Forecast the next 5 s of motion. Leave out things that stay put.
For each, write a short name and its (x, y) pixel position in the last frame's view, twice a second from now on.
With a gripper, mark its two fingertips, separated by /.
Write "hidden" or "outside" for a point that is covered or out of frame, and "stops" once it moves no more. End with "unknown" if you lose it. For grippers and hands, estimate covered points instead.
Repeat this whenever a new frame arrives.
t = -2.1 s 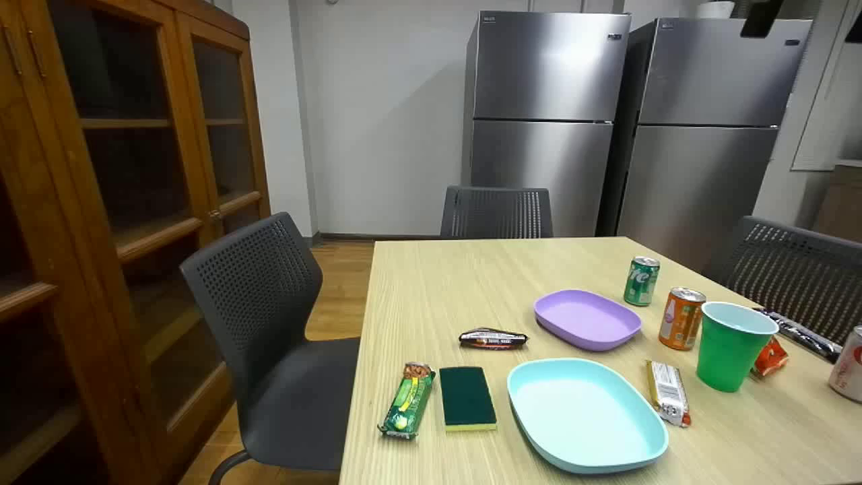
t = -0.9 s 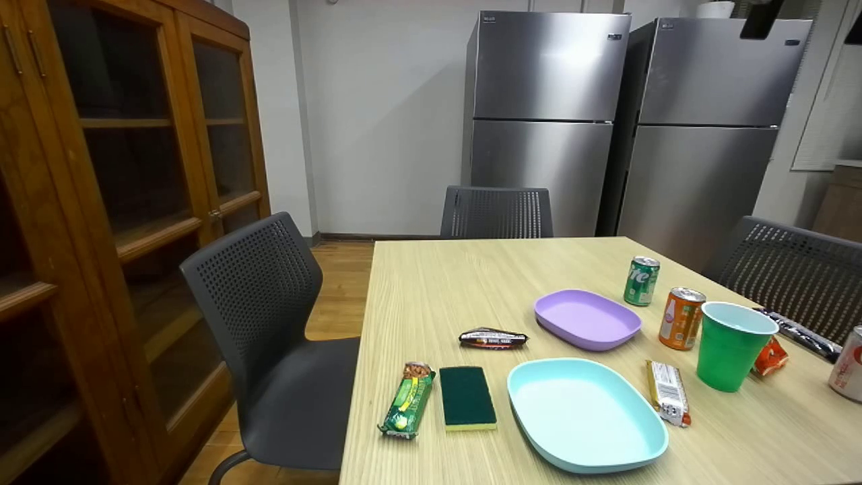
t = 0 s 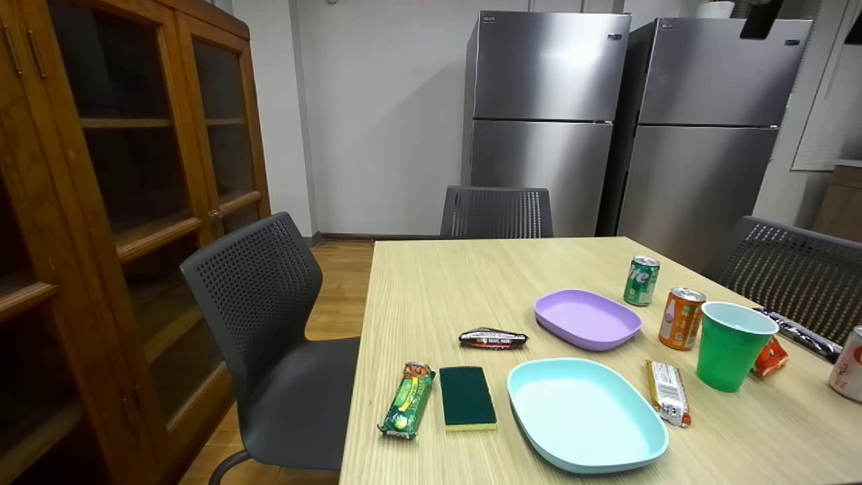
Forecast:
gripper: (851, 43)/(758, 39) (849, 46)/(756, 42) (789, 83)/(704, 78) (750, 160)/(672, 150) (752, 237)/(674, 226) (751, 256)/(673, 244) (751, 274)/(673, 261) (747, 318)/(668, 304) (746, 337)/(668, 321) (720, 361)/(649, 343) (704, 383)/(637, 368)

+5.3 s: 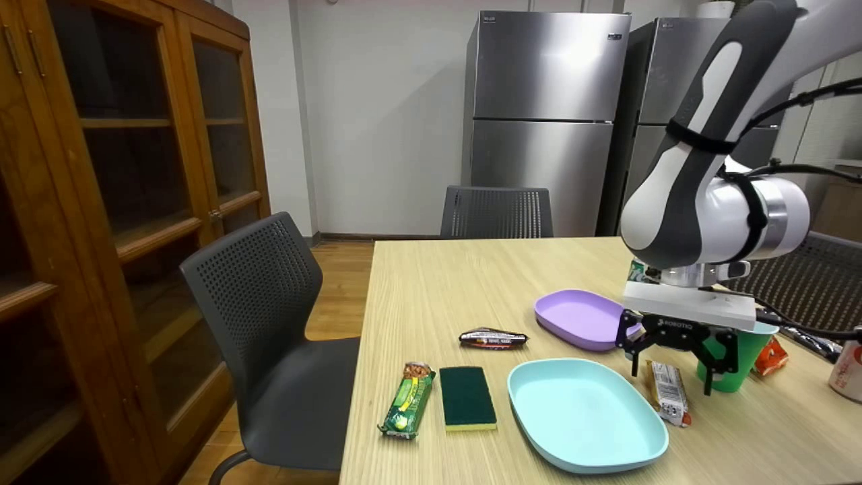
white-wrapped snack bar: (668, 392) (668, 392) (659, 390) (658, 386) (666, 373) (667, 358) (660, 342) (648, 320) (636, 305) (625, 301) (616, 308)
gripper: (703, 390)/(637, 375) (696, 395)/(638, 381) (671, 388)/(641, 381) (672, 387)/(642, 381) (681, 375)/(650, 369) (683, 360)/(651, 354) (674, 348)/(644, 341) (662, 323)/(633, 317) (653, 306)/(626, 300) (638, 306)/(613, 301) (624, 313)/(602, 307)

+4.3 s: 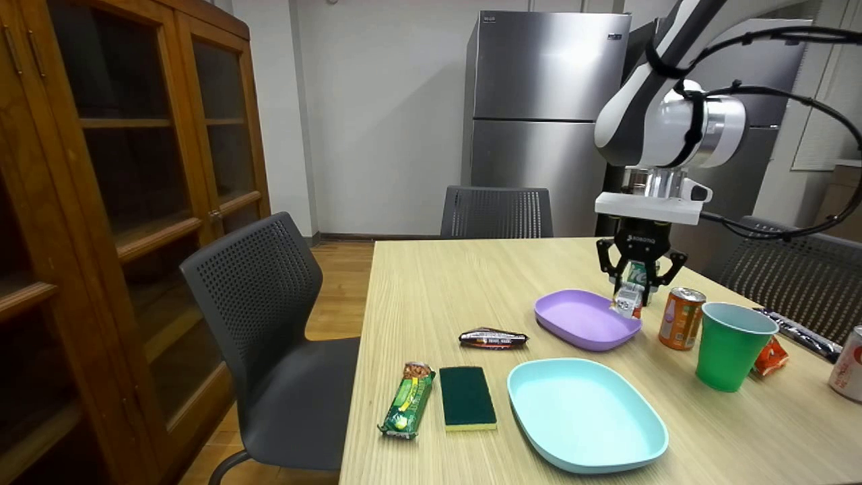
white-wrapped snack bar: (628, 299) (619, 306) (609, 312) (603, 317) (603, 323) stops
gripper: (644, 304)/(618, 298) (627, 312)/(604, 306) (621, 318)/(600, 312) (619, 323)/(598, 317) (627, 320)/(591, 311) (644, 297)/(596, 287) (682, 271)/(627, 268) (721, 268)/(663, 267) (725, 271)/(667, 270) (723, 271)/(666, 270) (703, 273)/(650, 271)

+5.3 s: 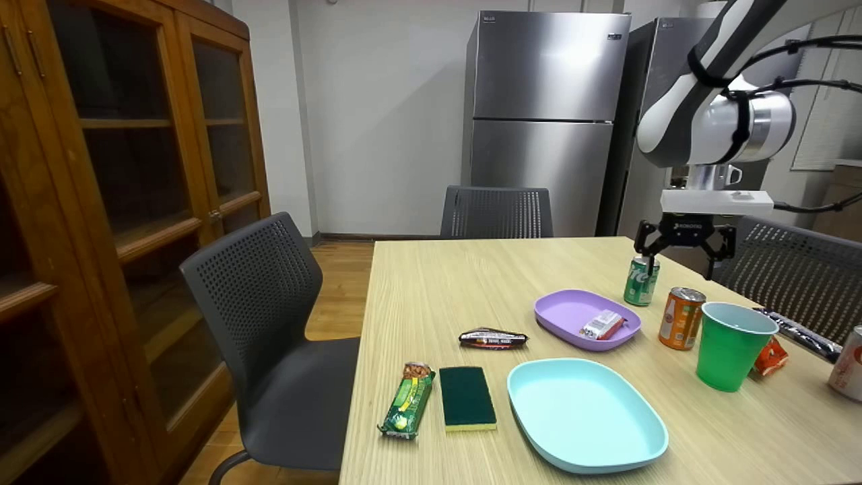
orange soda can: (681, 319) (681, 319) (681, 319) (681, 318) (681, 316) (673, 305) (658, 287) (643, 269) (615, 278) (597, 292) (590, 304)
gripper: (704, 278)/(652, 275) (717, 287)/(664, 285) (720, 303)/(666, 302) (713, 312)/(666, 312) (702, 313)/(667, 313) (704, 285)/(670, 286) (698, 254)/(664, 255) (671, 250)/(637, 251) (629, 272)/(595, 275) (613, 287)/(578, 291) (606, 297)/(571, 302)

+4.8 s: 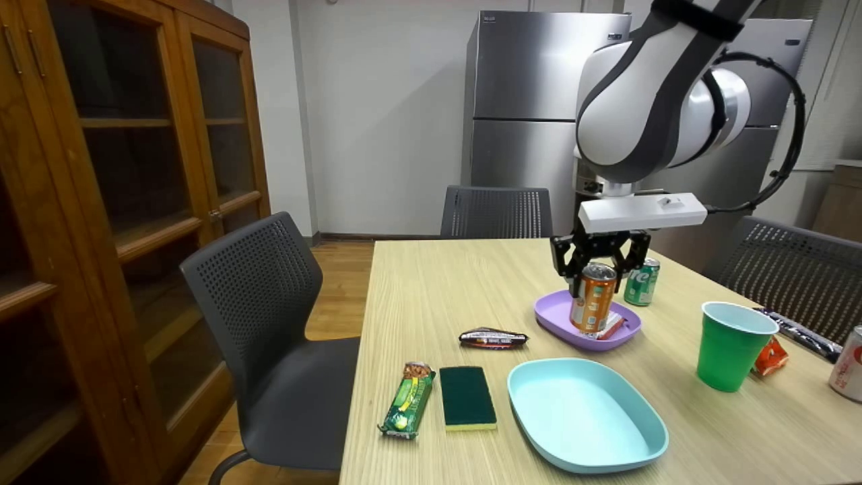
orange soda can: (593, 298) (587, 313) (582, 329) (577, 341) (564, 359) (554, 376) stops
gripper: (610, 291)/(575, 295) (599, 307)/(564, 313) (599, 319)/(563, 326) (594, 330)/(558, 339) (578, 345)/(544, 358) (568, 362)/(534, 378) (566, 363)/(531, 381) (566, 330)/(518, 350) (563, 296)/(516, 311) (553, 289)/(506, 300) (552, 289)/(506, 300)

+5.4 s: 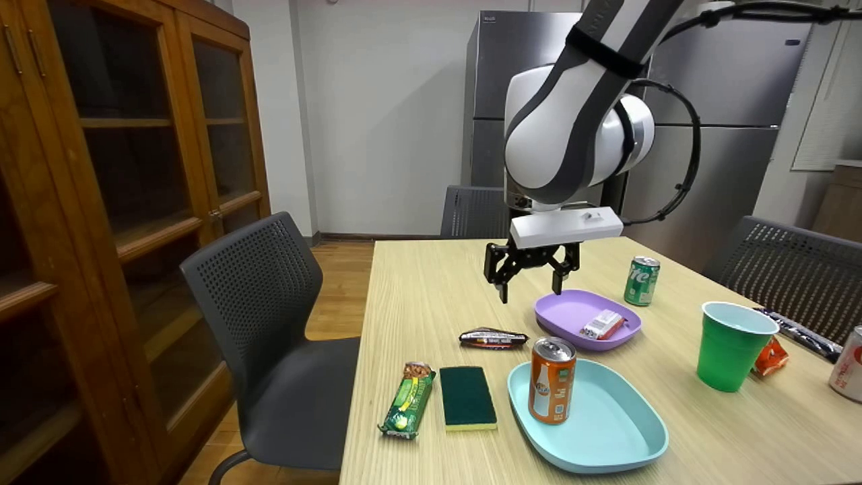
dark-wrapped candy bar: (493, 338) (493, 338) (493, 338) (493, 338) (493, 338) (493, 338) (489, 337) (486, 335) (497, 320) (515, 299) (525, 287)
gripper: (552, 291)/(505, 301) (553, 307)/(502, 306) (532, 313)/(483, 305) (507, 327)/(464, 312) (506, 339)/(466, 323) (504, 346)/(466, 329) (495, 347)/(473, 337) (487, 344)/(481, 341) (487, 331)/(480, 328) (504, 306)/(498, 303) (546, 297)/(539, 295)

